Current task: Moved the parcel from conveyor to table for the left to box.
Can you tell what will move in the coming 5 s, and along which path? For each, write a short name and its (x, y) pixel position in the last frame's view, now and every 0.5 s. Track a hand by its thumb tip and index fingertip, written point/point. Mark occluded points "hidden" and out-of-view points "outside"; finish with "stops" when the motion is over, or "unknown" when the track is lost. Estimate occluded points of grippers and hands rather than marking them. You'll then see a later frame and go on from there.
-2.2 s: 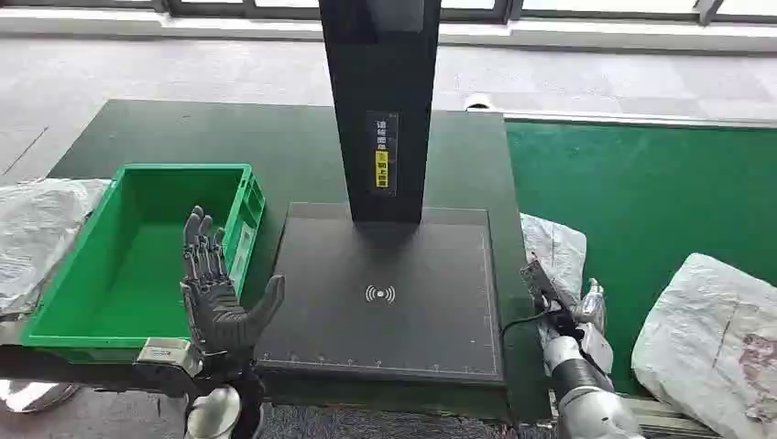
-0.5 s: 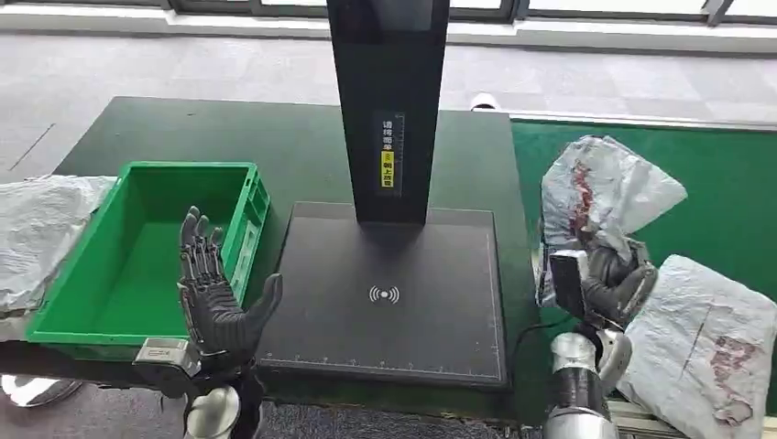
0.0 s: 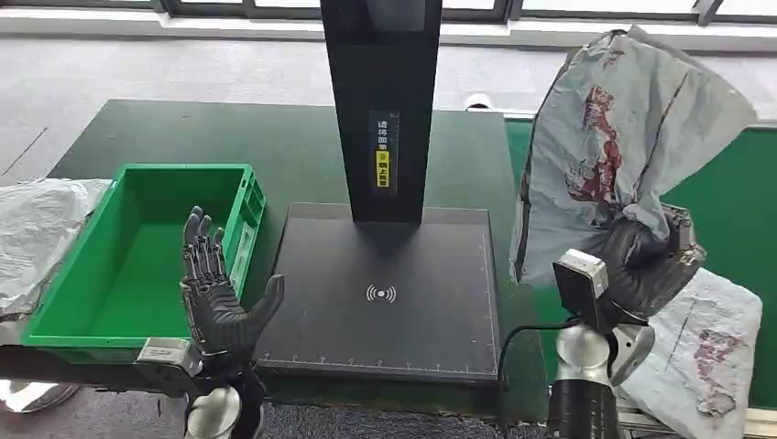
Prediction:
grey plastic parcel with red streak: (619, 148) (455, 148) (352, 262) (362, 293) (371, 306) (377, 309) (385, 310) (371, 296) (342, 272) (313, 249) (232, 203)
pale plastic parcel with red marks: (680, 346) (668, 343) (659, 343) (651, 343) (641, 343) (632, 342) (623, 342) (616, 342) (609, 341) (603, 341) (599, 339)
left robot hand: (279, 276)/(221, 229) (282, 278)/(225, 232) (289, 279)/(233, 234) (289, 278)/(233, 233) (302, 279)/(241, 234) (356, 298)/(318, 242) (398, 317)/(387, 259) (385, 302)/(383, 255) (352, 267)/(354, 235) (318, 233)/(325, 216) (243, 202)/(244, 182)
right robot hand: (628, 223)/(665, 210) (494, 210)/(515, 181) (401, 257)/(414, 233) (402, 268)/(410, 227) (398, 280)/(431, 209) (443, 253)/(536, 175) (536, 240)/(685, 180) (580, 247)/(748, 198) (588, 248)/(755, 200) (596, 249)/(762, 203) (610, 250)/(766, 211)

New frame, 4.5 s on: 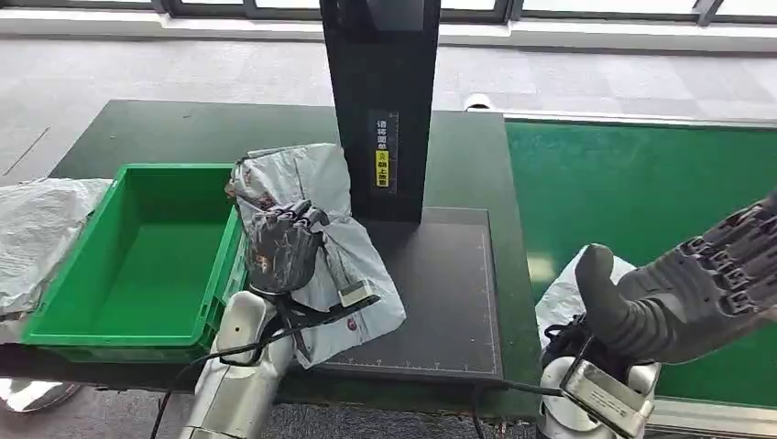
grey plastic parcel with red streak: (313, 249) (232, 203) (152, 167) (119, 210) (113, 243) (124, 253) (145, 263) (166, 273) (183, 271) (184, 268) (175, 271)
pale plastic parcel with red marks: (603, 341) (599, 339) (594, 337) (588, 334) (584, 333) (581, 331) (579, 328) (577, 326) stops
white plastic parcel with brown spot: hidden hidden hidden hidden (775, 262) (775, 267) (775, 276) (775, 286) (775, 289) stops
left robot hand: (318, 233)/(325, 216) (243, 202)/(244, 182) (164, 176)/(164, 154) (114, 197)/(114, 177) (98, 221)/(97, 205) (105, 233)/(87, 212) (124, 243)/(77, 214) (143, 253)/(67, 216) (150, 248)/(59, 206) (148, 244)/(51, 195) (137, 248)/(53, 190)
right robot hand: (596, 249)/(762, 203) (610, 250)/(766, 211) (622, 252)/(771, 220) (623, 251)/(771, 220) (622, 254)/(769, 223) (614, 258)/(765, 222) (600, 259)/(758, 214) (586, 260)/(752, 207) stops

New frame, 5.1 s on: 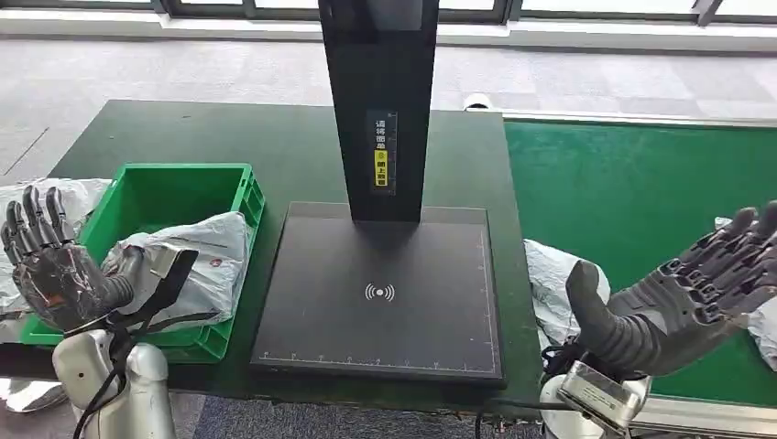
white plastic parcel with brown spot: (771, 292) (767, 293) (762, 293) (755, 293) (749, 293) (742, 293) (734, 293) (727, 293) (720, 294) (712, 295) (704, 295)
left robot hand: (135, 249)/(55, 189) (129, 247)/(46, 187) (119, 245)/(30, 187) (129, 255)/(43, 210) (130, 247)/(52, 196) (100, 250)/(40, 206) (15, 288)/(0, 263) (0, 302)/(0, 275) (158, 290)/(109, 248) (236, 295)/(186, 244) (261, 302)/(219, 249)
right robot hand: (583, 263)/(748, 210) (583, 263)/(748, 210) (582, 267)/(743, 215) (573, 270)/(730, 219) (572, 270)/(723, 218) (569, 269)/(716, 217) (566, 268)/(711, 216) (565, 268)/(711, 217) (562, 276)/(665, 231) (569, 299)/(666, 272) (570, 314)/(653, 301)

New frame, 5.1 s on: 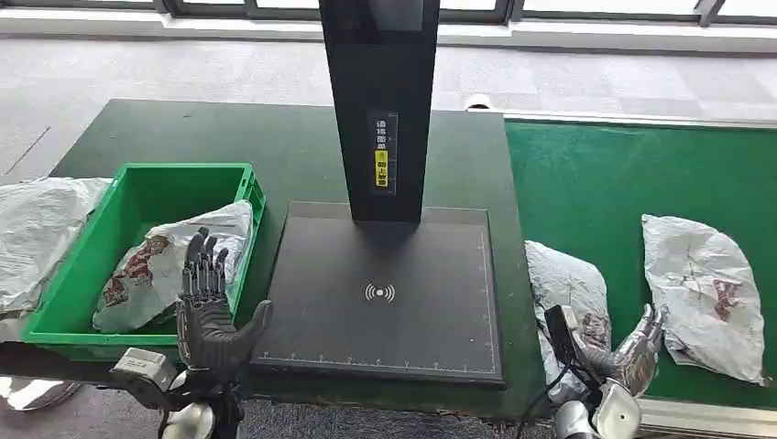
pale plastic parcel with red marks: (571, 319) (570, 319) (569, 319) (569, 319) (569, 319) (568, 318) (570, 316) (586, 309) (601, 303) (616, 296) (644, 285)
white plastic parcel with brown spot: (703, 295) (695, 294) (687, 293) (678, 293) (668, 293) (652, 291) (639, 290) (639, 297) (639, 305) (645, 305) (678, 295)
left robot hand: (266, 303)/(225, 250) (268, 304)/(227, 250) (270, 304)/(228, 251) (270, 304)/(228, 251) (272, 305)/(230, 251) (286, 305)/(239, 252) (298, 306)/(248, 253) (302, 308)/(253, 254) (305, 309)/(258, 255) (308, 310)/(262, 256) (312, 312)/(267, 258)
right robot hand: (569, 317)/(648, 306) (568, 317)/(646, 306) (567, 318)/(643, 306) (567, 318)/(640, 308) (568, 318)/(634, 310) (571, 322)/(611, 314) (578, 324)/(597, 317) (599, 319)/(623, 312) (620, 314)/(648, 306) (646, 306)/(674, 300) (680, 298)/(717, 299)

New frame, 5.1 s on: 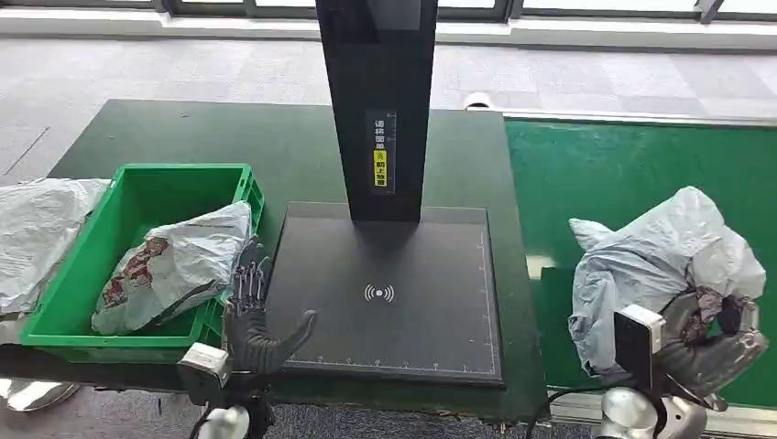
pale plastic parcel with red marks: (651, 283) (465, 279) (431, 290) (405, 299) (408, 301) (411, 303) (415, 303) (431, 301) (438, 306) stops
white plastic parcel with brown spot: (686, 293) (544, 283) (539, 283) (534, 284) (528, 284) (523, 284) (527, 284) (537, 285) (543, 288) stops
left robot hand: (313, 313)/(268, 258) (322, 315)/(277, 261) (324, 315)/(278, 260) (329, 315)/(283, 259) (344, 320)/(299, 254) (362, 323)/(322, 254) (388, 318)/(371, 265) (404, 315)/(395, 269) (399, 313)/(393, 290) stops
right robot hand: (687, 296)/(726, 300) (490, 253)/(512, 245) (461, 260)/(485, 240) (452, 263)/(487, 233) (522, 250)/(610, 220) (585, 240)/(718, 214) (617, 244)/(752, 229) stops

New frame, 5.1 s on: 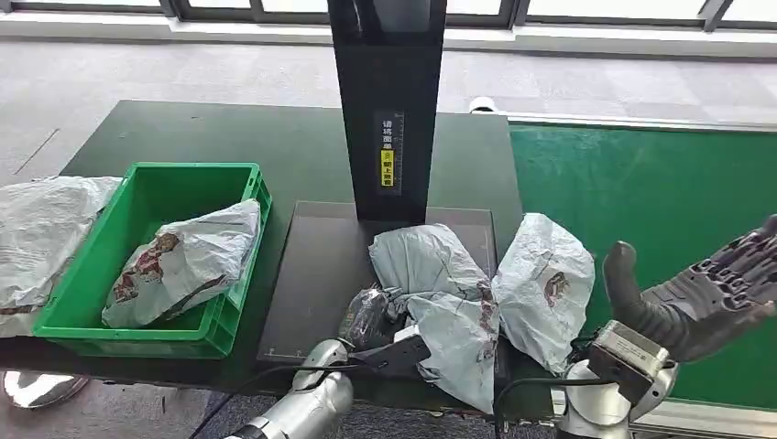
pale plastic parcel with red marks: (437, 312) (200, 137) (225, 182) (211, 175) (183, 166) (180, 172) (186, 183) (191, 194) stops
left robot hand: (399, 312)/(393, 291) (237, 158)/(226, 130) (168, 143)/(146, 115) (142, 135)/(114, 105) (127, 139)/(98, 119) (140, 149)/(96, 122) (161, 160)/(96, 120) (182, 171)/(96, 119) (176, 205)/(102, 149) (163, 245)/(110, 187) (155, 269)/(115, 210)
right robot hand: (622, 244)/(756, 230) (625, 244)/(755, 230) (622, 244)/(753, 230) (627, 244)/(755, 233) (632, 244)/(755, 235) (629, 243)/(755, 232) (625, 243)/(755, 227) (620, 243)/(755, 223) (595, 258)/(704, 230) (565, 276)/(640, 239) (546, 287)/(602, 245)

